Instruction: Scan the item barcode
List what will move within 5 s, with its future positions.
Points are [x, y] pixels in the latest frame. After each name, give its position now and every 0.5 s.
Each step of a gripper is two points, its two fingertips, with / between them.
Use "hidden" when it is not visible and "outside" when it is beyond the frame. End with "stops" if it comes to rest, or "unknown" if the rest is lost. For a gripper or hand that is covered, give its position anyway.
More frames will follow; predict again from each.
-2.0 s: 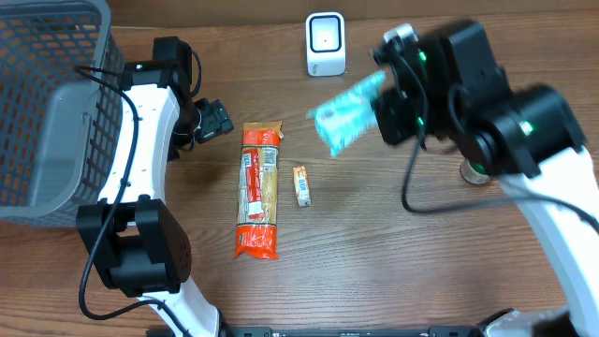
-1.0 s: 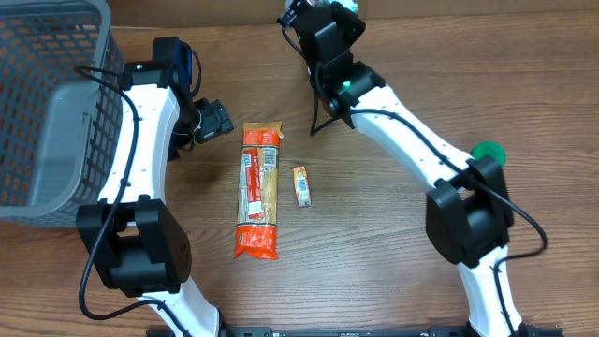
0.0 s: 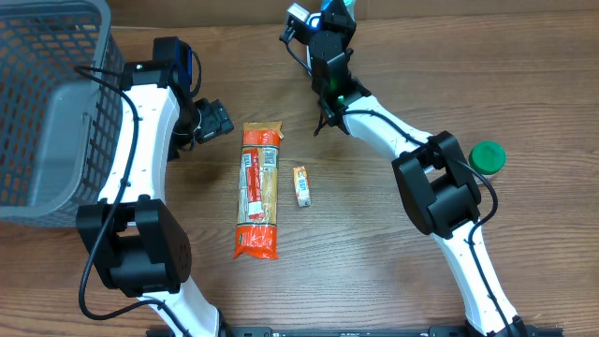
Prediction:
teal wipes packet: [338, 8] [334, 14] [329, 20] [340, 14] [354, 6] [388, 138] [406, 172] [409, 174] [423, 175] [440, 175] [457, 176]
robot's right gripper: [341, 0]/[341, 0] [340, 7]/[340, 7] [333, 19]/[333, 19] [333, 20]/[333, 20] [358, 7]/[358, 7] [402, 132]/[402, 132] [418, 157]/[428, 153] [390, 143]/[405, 144] [398, 176]/[411, 177] [425, 175]/[437, 176] [377, 152]/[393, 154]

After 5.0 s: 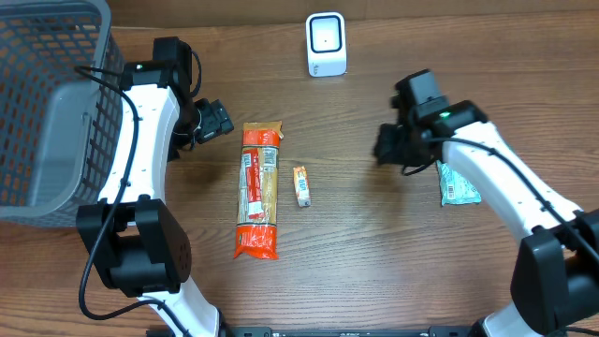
small orange tissue pack: [301, 186] [301, 186] hidden hidden hidden hidden hidden [351, 187] stops
robot's right gripper: [377, 152]/[393, 154] [308, 175]/[331, 171] [300, 186]/[317, 182] [331, 184]/[336, 183] [352, 178]/[359, 176] [344, 182]/[362, 178] [338, 183]/[362, 178] [347, 179]/[356, 178] [342, 175]/[357, 174] [363, 170]/[363, 170] [367, 182]/[367, 182]

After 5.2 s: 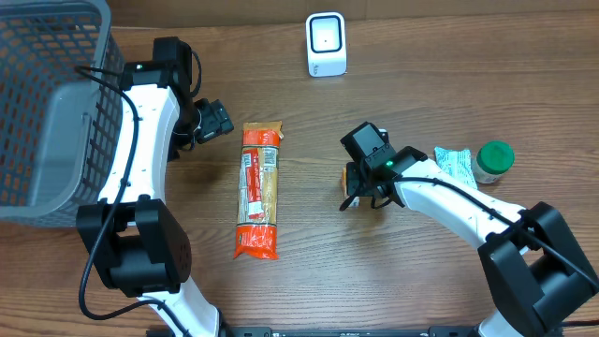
small orange tissue pack: [351, 187] [327, 191] [327, 191] [327, 191] [327, 191] [326, 191] [326, 191] [322, 194] [317, 196] stops
robot's right gripper: [362, 181]/[362, 181] [345, 190]/[345, 190] [338, 189]/[351, 186] [331, 189]/[343, 187] [332, 193]/[344, 192] [330, 193]/[342, 192] [330, 191]/[340, 191] [325, 196]/[334, 197] [314, 195]/[328, 199] [328, 193]/[338, 195] [328, 195]/[335, 197]

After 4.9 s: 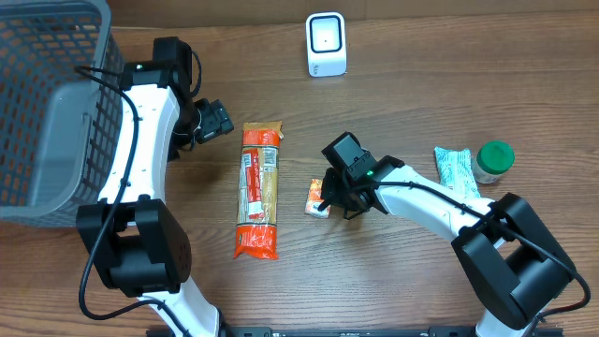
small orange tissue pack: [319, 198] [318, 198] [318, 198] [326, 190] [337, 187] [364, 186] [379, 185] [379, 185] [393, 182] [422, 125] [450, 68]
robot's right gripper: [327, 195]/[335, 197] [327, 196]/[331, 197] [328, 196]/[329, 196] [332, 197]/[332, 197] [336, 182]/[336, 182] [381, 172]/[381, 172] [387, 177]/[387, 177] [387, 177]/[387, 177] [402, 177]/[402, 177] [429, 172]/[429, 172] [469, 70]/[469, 70]

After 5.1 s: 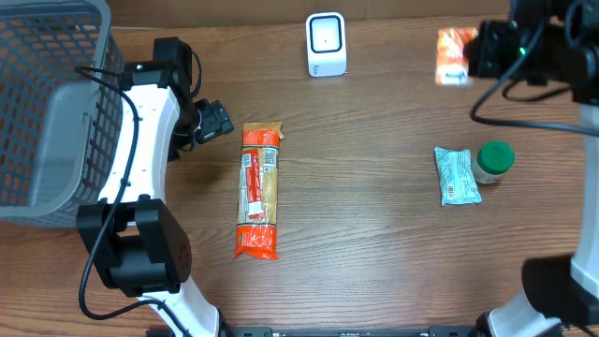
small orange tissue pack: [456, 57] [367, 24] hidden hidden hidden [329, 19] hidden hidden [444, 94] [442, 152] [440, 177]
robot's right gripper: [469, 48]/[469, 48] [376, 23]/[376, 22] [348, 15]/[348, 15] [336, 9]/[336, 8] [330, 18]/[330, 18] [328, 18]/[328, 18] [333, 24]/[334, 23] [384, 33]/[384, 32] [451, 77]/[451, 77] [458, 157]/[458, 157] [448, 177]/[450, 177]

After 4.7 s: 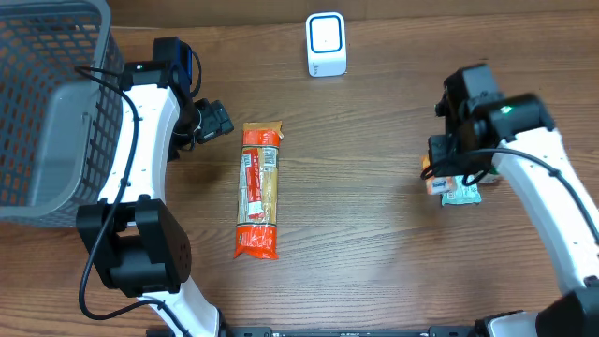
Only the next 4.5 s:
small orange tissue pack: [438, 174] [442, 179] [433, 179] [425, 180] stops
robot's right gripper: [444, 165]/[446, 165] [452, 174]/[455, 174] [432, 170]/[445, 169] [354, 166]/[378, 167] [284, 191]/[321, 183] [282, 210]/[293, 206] [260, 189]/[271, 187] [252, 199]/[264, 196] stops

